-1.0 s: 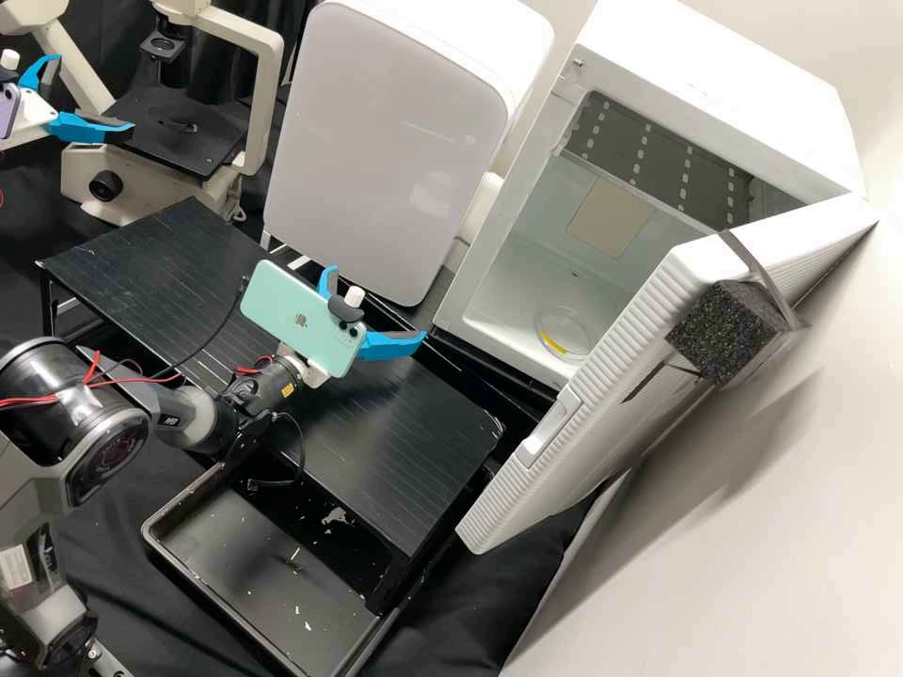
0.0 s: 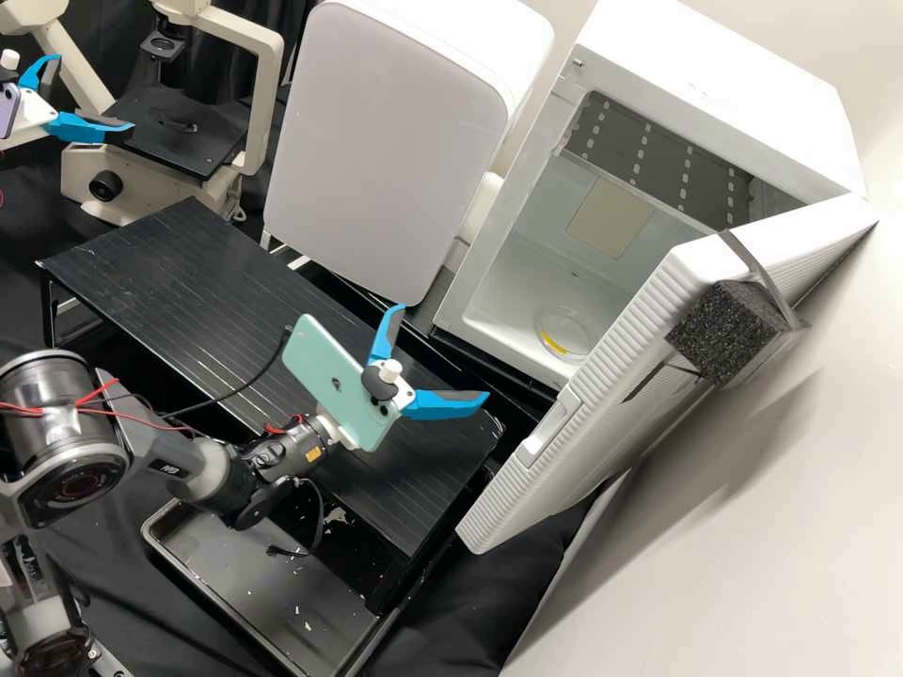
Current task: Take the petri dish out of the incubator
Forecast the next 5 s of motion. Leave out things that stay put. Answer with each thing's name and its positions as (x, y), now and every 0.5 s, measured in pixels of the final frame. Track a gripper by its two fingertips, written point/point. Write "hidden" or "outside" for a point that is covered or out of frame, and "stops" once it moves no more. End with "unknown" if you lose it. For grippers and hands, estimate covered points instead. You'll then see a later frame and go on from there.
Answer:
clear petri dish with yellow label: (566, 333) (566, 333) (566, 333) (566, 333) (566, 333) (566, 333) (566, 333) (564, 331) (562, 329) (557, 330) (540, 342)
right gripper: (404, 305)/(490, 394) (481, 310)/(563, 402) (512, 316)/(581, 402) (521, 307)/(588, 389) (529, 295)/(594, 375) (522, 289)/(594, 368) (515, 285)/(598, 358) (524, 288)/(596, 352) (533, 292)/(594, 345) (537, 297)/(589, 343) (520, 309)/(573, 358)

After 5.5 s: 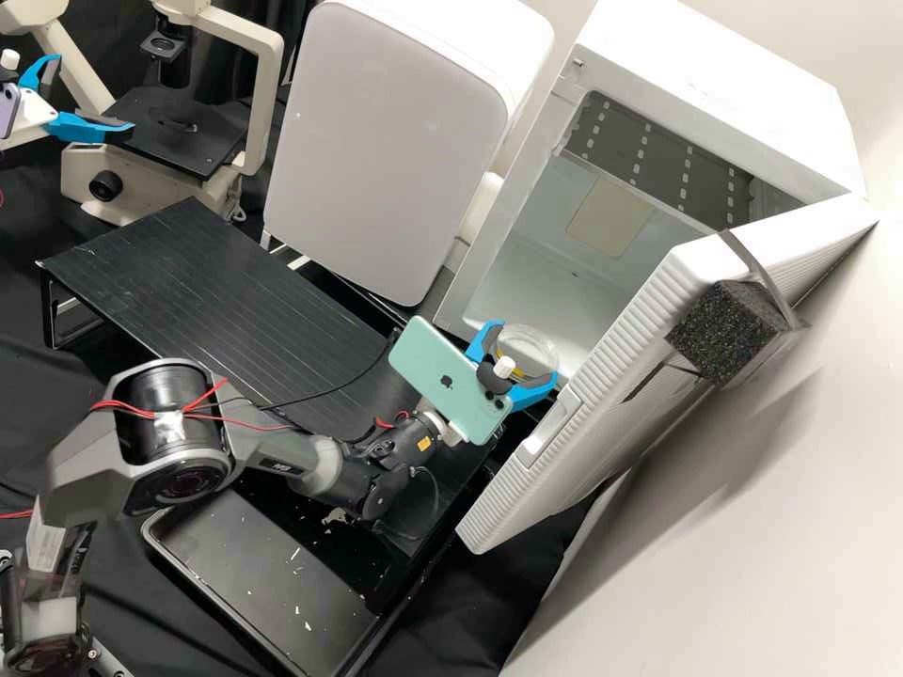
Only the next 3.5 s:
clear petri dish with yellow label: (523, 354) (418, 332) (299, 329) (294, 341) (305, 350) (298, 350) stops
right gripper: (504, 322)/(557, 374) (393, 300)/(453, 346) (267, 301)/(337, 334) (262, 314)/(331, 347) (275, 323)/(341, 358) (267, 324)/(334, 358) (260, 323)/(337, 362) (253, 300)/(352, 359)

